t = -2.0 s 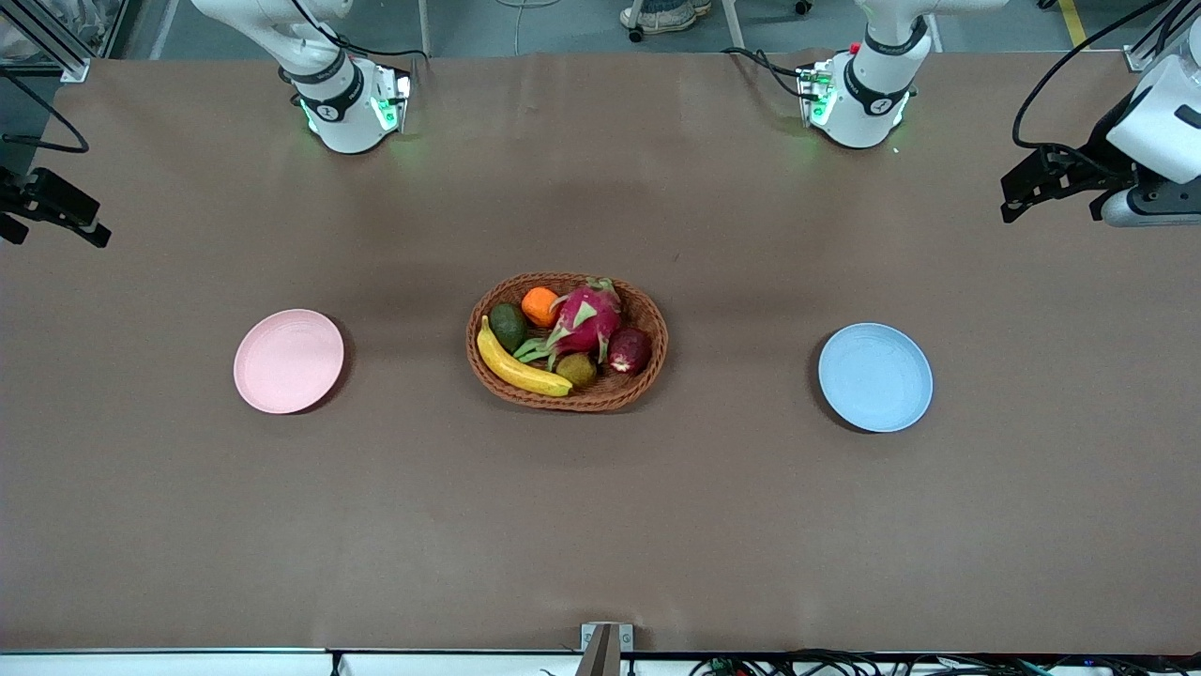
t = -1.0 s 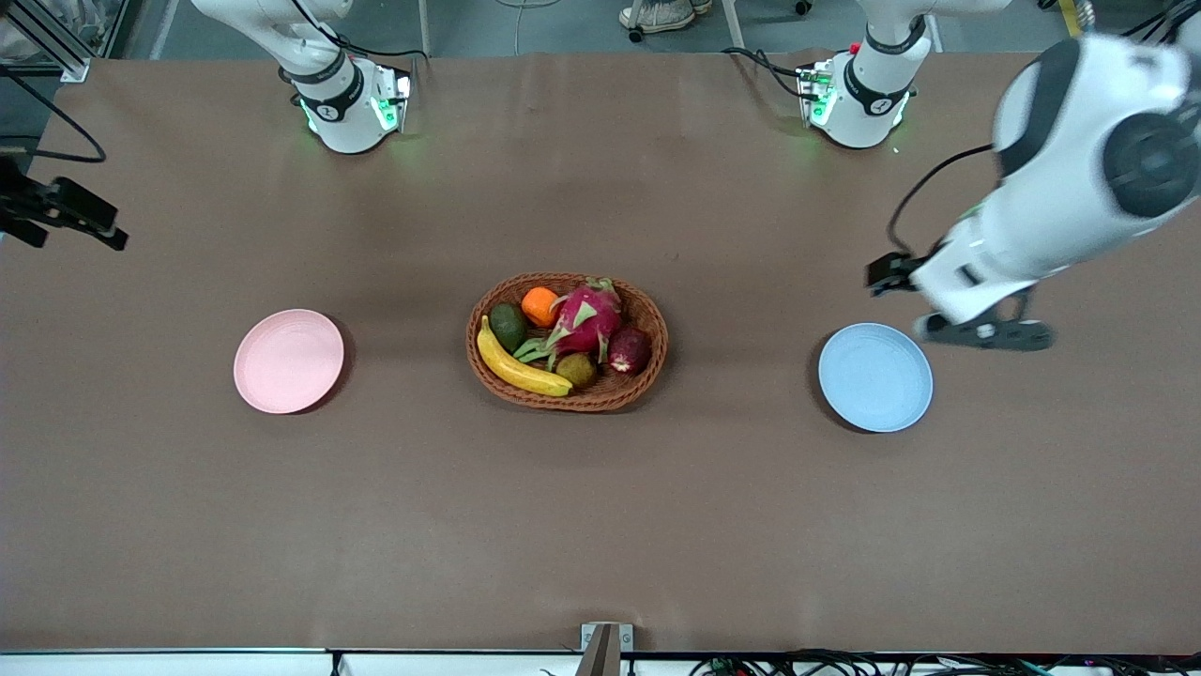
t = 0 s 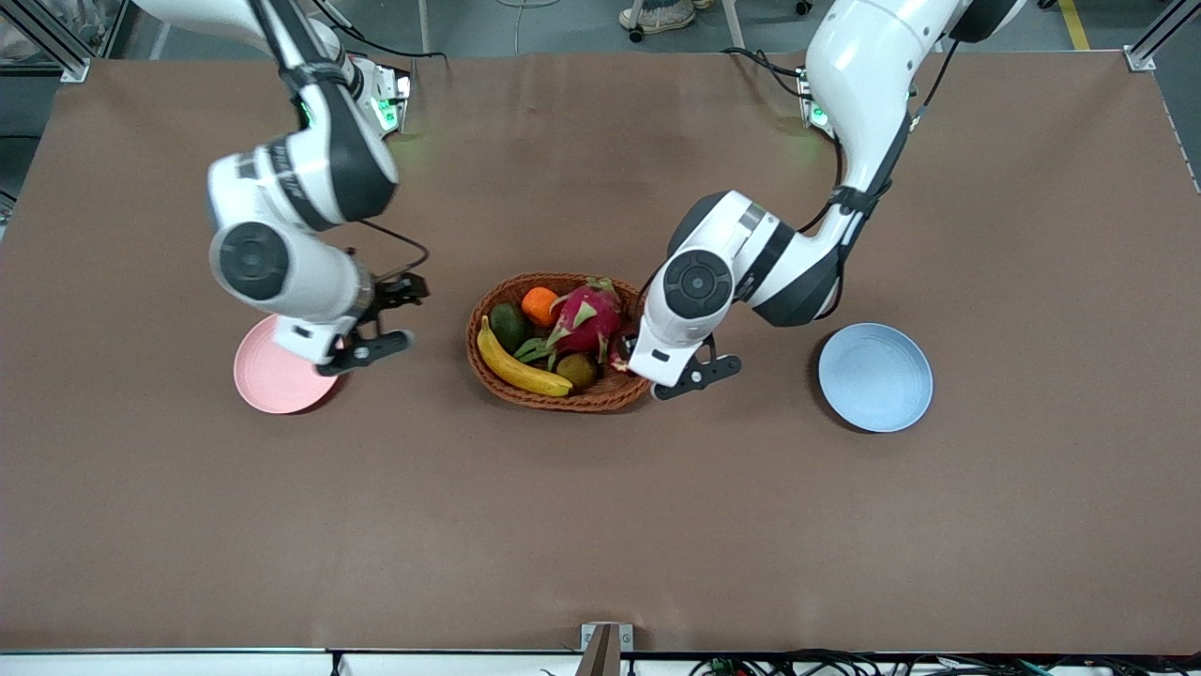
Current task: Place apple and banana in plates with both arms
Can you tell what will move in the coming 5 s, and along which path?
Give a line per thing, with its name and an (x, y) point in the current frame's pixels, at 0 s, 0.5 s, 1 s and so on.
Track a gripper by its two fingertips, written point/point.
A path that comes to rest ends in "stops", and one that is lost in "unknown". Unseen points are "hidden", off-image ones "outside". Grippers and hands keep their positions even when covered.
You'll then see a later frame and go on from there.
red apple: (629, 349) hidden hidden hidden hidden (696, 353) (788, 362) (878, 366) (889, 368) (888, 368) (895, 383)
robot's left gripper: (638, 350)/(688, 331) (606, 363)/(650, 338) (602, 365)/(643, 337) (606, 360)/(637, 337) (610, 356)/(639, 333) (634, 355)/(666, 329) (773, 376)/(809, 352) (860, 373)/(895, 357) (870, 373)/(903, 359) (869, 371)/(902, 357) (873, 380)/(918, 363)
robot's right gripper: (360, 318)/(414, 299) (423, 326)/(465, 307) (456, 332)/(494, 315) (462, 331)/(496, 316) (473, 328)/(498, 316) (473, 331)/(496, 321) (475, 333)/(496, 324) (473, 330)/(494, 321) (476, 331)/(493, 323) stops

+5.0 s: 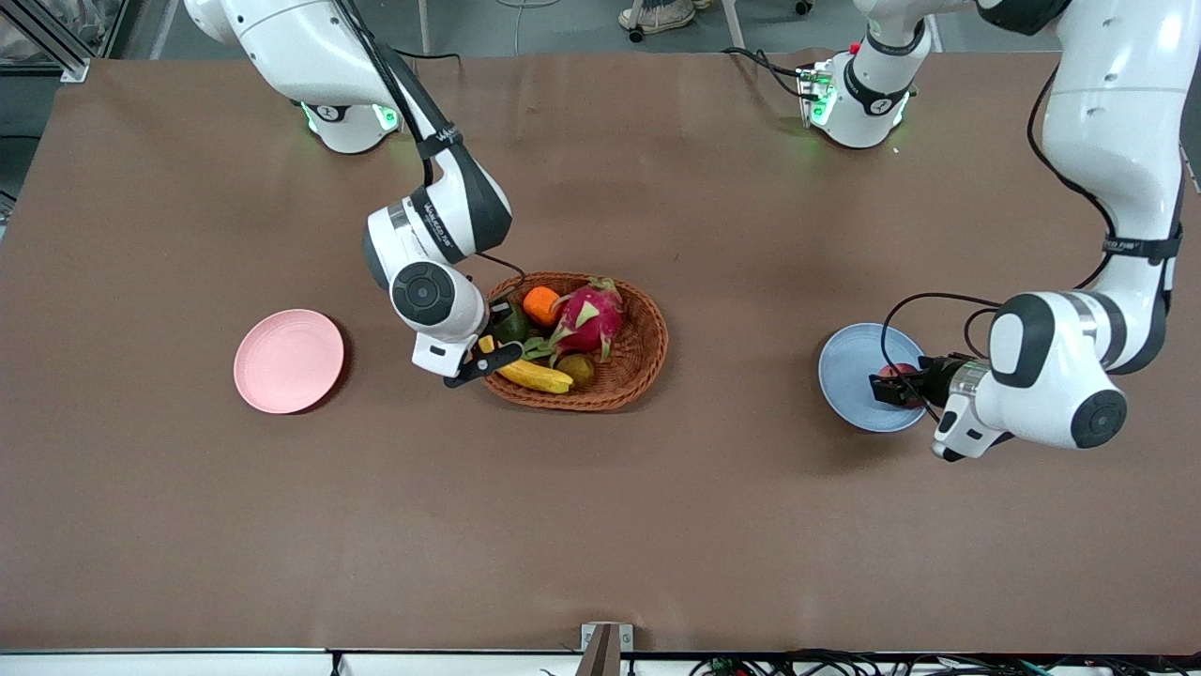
yellow banana: (520, 366) (522, 364) (406, 392) (281, 394) (274, 362) (297, 348) stops
robot's left gripper: (873, 380)/(918, 363) (904, 381)/(954, 361) (987, 338)/(1054, 324) (1007, 261)/(1085, 254) (991, 229)/(1069, 224) (989, 230)/(1067, 225) (990, 232)/(1068, 227) (1000, 228)/(1079, 226) stops
robot's right gripper: (480, 329)/(484, 327) (480, 328)/(484, 326) (385, 342)/(389, 340) (245, 339)/(249, 340) (248, 311)/(251, 312) (253, 310)/(263, 312) (187, 318)/(234, 322) (44, 324)/(119, 325) (1, 306)/(82, 312) (6, 267)/(85, 273) (0, 278)/(81, 284)

